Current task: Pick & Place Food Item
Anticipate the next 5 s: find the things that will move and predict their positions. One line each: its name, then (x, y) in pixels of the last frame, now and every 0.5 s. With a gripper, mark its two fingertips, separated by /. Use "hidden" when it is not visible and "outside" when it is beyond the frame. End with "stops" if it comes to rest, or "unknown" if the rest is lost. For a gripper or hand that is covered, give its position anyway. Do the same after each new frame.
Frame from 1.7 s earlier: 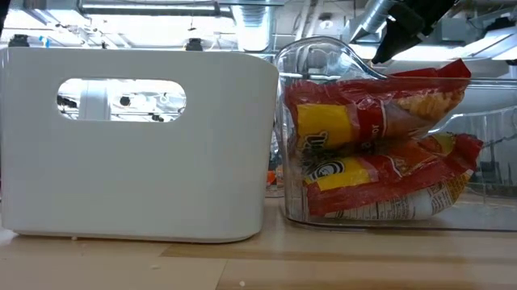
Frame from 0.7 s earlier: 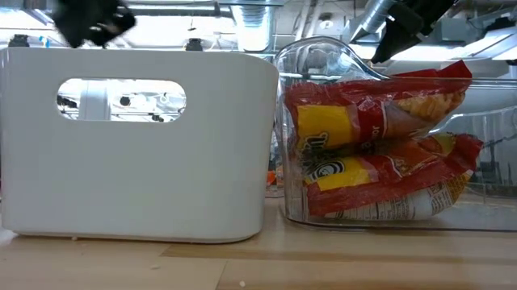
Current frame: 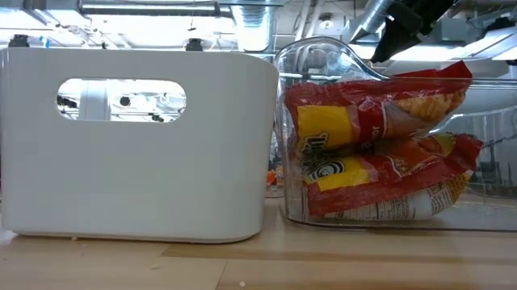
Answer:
robot's right gripper: (372, 61)/(379, 61) (372, 62)/(379, 61) (373, 62)/(379, 62) (372, 61)/(378, 61) (370, 59)/(376, 59) (352, 52)/(356, 51) (323, 36)/(321, 33) outside outside outside outside

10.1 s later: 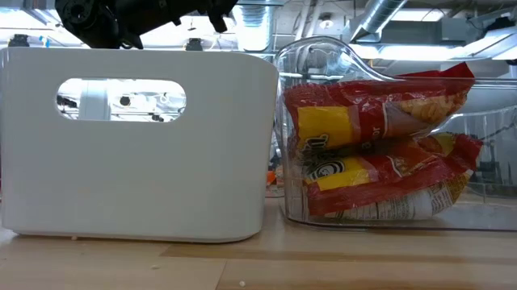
robot's left gripper: outside outside outside outside outside (253, 22)/(258, 10) (209, 33)/(208, 29) (186, 65)/(185, 68) (170, 82)/(167, 86) stops
robot's right gripper: outside outside outside outside outside outside (291, 15)/(289, 13) (268, 67)/(260, 65) (274, 118)/(261, 116) (276, 128)/(261, 126) (268, 139)/(254, 137)

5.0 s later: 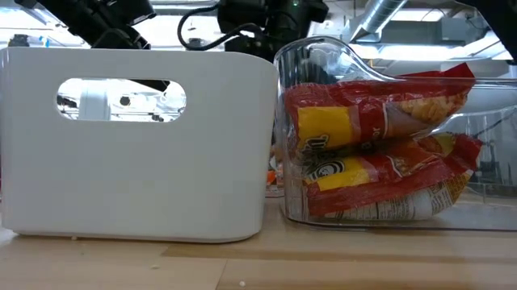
robot's left gripper: (169, 84)/(166, 88) (169, 83)/(166, 88) (169, 83)/(166, 88) (169, 83)/(167, 87) (169, 83)/(167, 87) (170, 82)/(168, 85) (170, 82)/(168, 85) (170, 82)/(168, 86) (181, 67)/(180, 71) (188, 59)/(190, 61) (183, 76)/(188, 73)
robot's right gripper: (268, 139)/(254, 137) (273, 148)/(259, 146) (273, 147)/(259, 145) (272, 153)/(258, 151) (278, 164)/(264, 161) (289, 166)/(273, 163) (291, 165)/(272, 160) (289, 146)/(272, 143) (311, 114)/(295, 118) (321, 47)/(318, 56) (385, 79)/(390, 83)

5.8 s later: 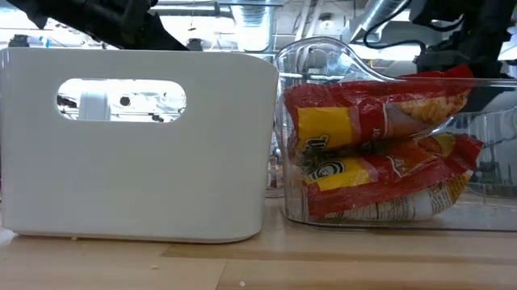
iridescent metal spoon: hidden hidden hidden hidden hidden hidden hidden hidden (354, 43) (320, 35) (298, 36)
robot's left gripper: (190, 65)/(194, 58) (189, 72)/(195, 69) (188, 73)/(195, 70) (188, 73)/(195, 70) (188, 73)/(195, 70) (188, 73)/(195, 70) (188, 73)/(195, 70) (207, 49)/(211, 38) (242, 22)/(247, 7) (261, 12)/outside (262, 7)/outside
robot's right gripper: (446, 125)/(458, 127) (456, 147)/(470, 146) (466, 182)/(481, 180) (471, 197)/(481, 197) (476, 203)/(479, 202) (468, 195)/(468, 195) (446, 158)/(447, 158) (395, 98)/(395, 98) (351, 54)/(351, 54) (317, 37)/(317, 37) (291, 47)/(291, 47)

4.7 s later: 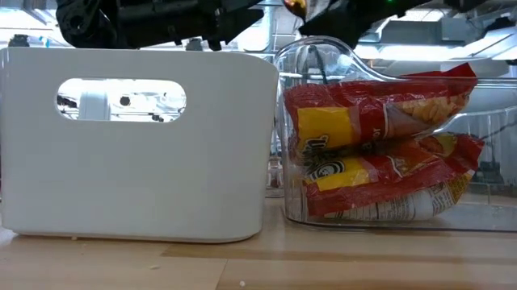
iridescent metal spoon: (307, 32) (292, 38) (291, 31) (284, 29) (277, 41) (278, 46) (279, 48) (279, 49) (276, 50) (247, 42) (224, 27)
robot's left gripper: (261, 10)/outside (262, 8)/outside (261, 13)/outside (262, 8)/outside (263, 10)/outside (264, 12)/(265, 4) (264, 13)/(265, 8) (266, 17)/(266, 16) (266, 24)/(266, 24) (235, 15)/(235, 15) outside
robot's right gripper: (302, 32)/(302, 32) (291, 47)/(291, 47) (287, 37)/(287, 37) (281, 33)/(281, 32) (265, 53)/(266, 53) (276, 52)/(276, 51) (278, 54)/(278, 54) (278, 56)/(281, 52) (282, 47)/(290, 35) (312, 46)/(321, 36) (326, 50)/(336, 42)

